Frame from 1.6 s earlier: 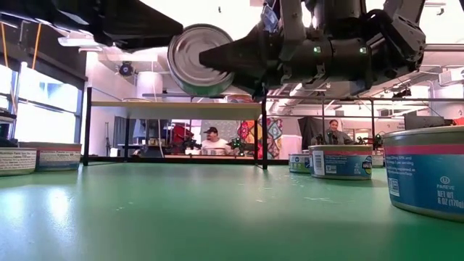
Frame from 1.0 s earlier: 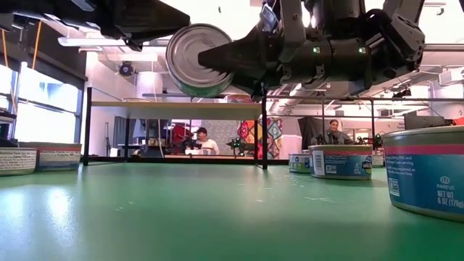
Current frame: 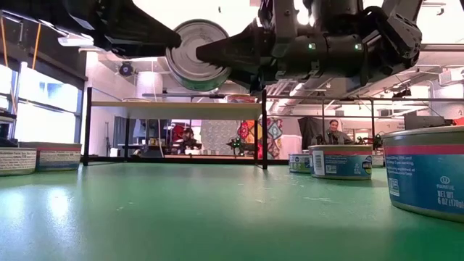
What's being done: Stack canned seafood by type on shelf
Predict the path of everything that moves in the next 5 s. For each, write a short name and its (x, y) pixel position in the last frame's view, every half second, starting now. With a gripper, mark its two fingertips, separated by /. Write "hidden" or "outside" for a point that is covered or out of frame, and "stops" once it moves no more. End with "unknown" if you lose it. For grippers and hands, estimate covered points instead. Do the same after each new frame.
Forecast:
green tuna can: (199, 55) (196, 56) (184, 60) (174, 81) (172, 93) (172, 97) (168, 100) stops
blue can with pink stripe: (341, 162) (341, 162) (341, 162) (341, 162) (341, 162) (341, 162) (341, 162) (341, 162) (341, 162) (333, 162) (297, 161)
robot's left gripper: (179, 52)/(180, 43) (199, 58)/(197, 48) (177, 48)/(177, 52) (169, 75)/(170, 82) (172, 90)/(172, 99) (178, 81)/(180, 85) (176, 100)/(177, 100) (169, 100)/(170, 100) (169, 70)/(170, 70) (167, 32)/(167, 32) (165, 60)/(165, 60)
robot's right gripper: (197, 51)/(198, 59) (197, 49)/(198, 58) (223, 102)/(229, 113) (237, 91)/(242, 100) (237, 90)/(242, 100) (237, 91)/(242, 100) (237, 91)/(242, 100) (237, 91)/(242, 100) (238, 93)/(243, 102) (248, 101)/(251, 108) (346, 121)/(347, 124)

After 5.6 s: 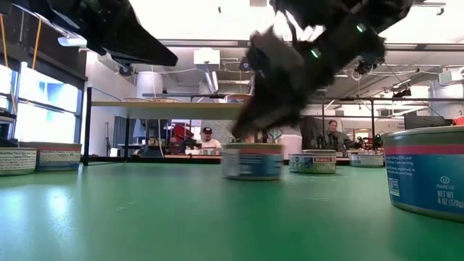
blue can with pink stripe: (252, 161) (228, 161) (224, 160) (227, 160) (229, 159) (230, 155) (229, 152) (224, 148) (215, 144) (208, 124) (203, 78)
robot's left gripper: (177, 62)/(177, 62) (192, 98)/(192, 98) (225, 152)/(225, 152) (222, 157)/(222, 157) (219, 161)/(219, 161) (219, 162)/(219, 162) (219, 162)/(219, 162) (208, 175)/(208, 175) (208, 168)/(208, 168) (186, 124)/(186, 124) (156, 42)/(156, 42)
robot's right gripper: (228, 127)/(233, 133) (265, 116)/(265, 119) (281, 110)/(277, 115) (262, 113)/(251, 106) (247, 146)/(236, 123) (257, 163)/(239, 134) (243, 172)/(234, 141) (241, 164)/(235, 134) (231, 159)/(229, 140) (226, 155)/(228, 143) (216, 65)/(222, 56)

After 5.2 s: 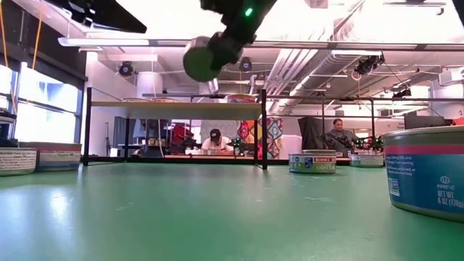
blue can with pink stripe: (202, 59) (206, 86) (200, 88) (195, 92) (196, 93) (197, 94) (205, 98) (210, 100) stops
green tuna can: (312, 163) (312, 163) (312, 163) (312, 163) (312, 163) (312, 163) (312, 163) (312, 163) (312, 163) (312, 163) (294, 163)
robot's left gripper: (146, 31)/(146, 31) (143, 43)/(143, 43) (143, 45)/(143, 45) (147, 52)/(147, 52) (180, 54)/(180, 54) (198, 89)/(198, 89) (205, 96)/(205, 96) (212, 99)/(212, 99) (211, 81)/(211, 81) (187, 59)/(187, 59) (171, 54)/(171, 54)
robot's right gripper: (214, 67)/(220, 58) (216, 96)/(222, 86) (217, 101)/(226, 89) (221, 84)/(231, 79) (234, 104)/(237, 102) (238, 119)/(243, 118) (238, 119)/(243, 119) (238, 119)/(243, 119) (238, 118)/(245, 117) (313, 126)/(318, 122) (297, 157)/(302, 157)

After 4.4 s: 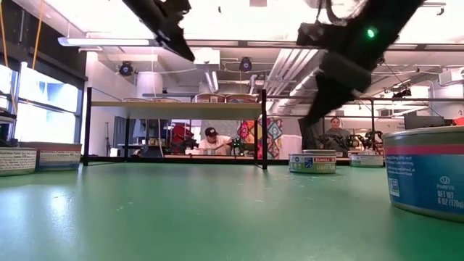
green tuna can: (312, 163) (311, 163) (225, 163) (162, 165) (165, 165) (176, 165) (185, 165) (195, 164) (210, 162) (225, 160) (236, 159)
robot's left gripper: (193, 60)/(193, 60) (175, 54)/(175, 54) (168, 41)/(168, 41) (165, 78)/(165, 78) (178, 155)/(178, 155) (183, 158)/(183, 158) (185, 167)/(185, 167) (190, 171)/(190, 171) (186, 144)/(186, 144) (184, 179)/(184, 179) (186, 164)/(186, 164)
robot's right gripper: (305, 124)/(308, 120) (306, 156)/(311, 155) (222, 166)/(228, 166) (185, 85)/(189, 86) (211, 81)/(213, 82) (200, 139)/(201, 128) (188, 178)/(187, 152) (214, 151)/(212, 130) (218, 133)/(218, 115) (203, 141)/(206, 123) (251, 137)/(253, 124)

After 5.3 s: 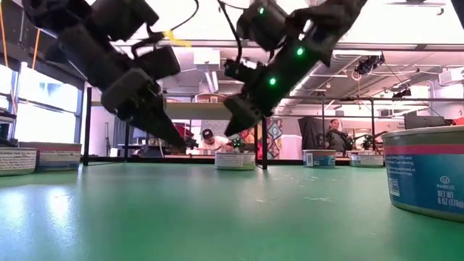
green tuna can: (235, 161) (230, 162) (207, 165) (208, 159) (220, 146) (218, 146) (204, 145) (206, 146) (207, 143) (190, 66) (185, 41)
robot's left gripper: (183, 145)/(183, 145) (184, 105)/(184, 105) (188, 103)/(188, 103) (212, 157)/(212, 157) (200, 170)/(200, 170) (208, 159)/(208, 159) (199, 121)/(199, 121) (161, 85)/(161, 85) (134, 70)/(134, 70) (144, 14)/(135, 7) (172, 38)/(160, 27)
robot's right gripper: (226, 136)/(230, 134) (222, 155)/(223, 155) (186, 117)/(186, 117) (242, 80)/(242, 80) (249, 110)/(250, 109) (231, 137)/(232, 139) (231, 116)/(229, 116) (207, 136)/(189, 137) (194, 144)/(191, 144) (176, 40)/(179, 47) (172, 27)/(176, 35)

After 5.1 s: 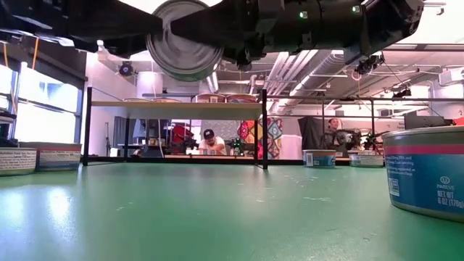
green tuna can: (185, 39) (185, 36) (173, 37) (157, 27) (150, 52) (151, 75) (135, 92) (126, 94) stops
robot's left gripper: (173, 38)/(162, 28) (169, 34)/(163, 28) (156, 30)/(156, 31) (147, 18)/(152, 26) (146, 44)/(149, 54) (148, 66)/(147, 76) (132, 86)/(129, 95) (127, 85)/(123, 101) (129, 81)/(128, 99) (126, 83)/(128, 95) (135, 85)/(138, 88)
robot's right gripper: (173, 27)/(176, 35) (173, 14)/(178, 30) outside/(205, 0) outside outside/(212, 4) outside/(213, 7) outside/(213, 8) outside/(214, 11) stops

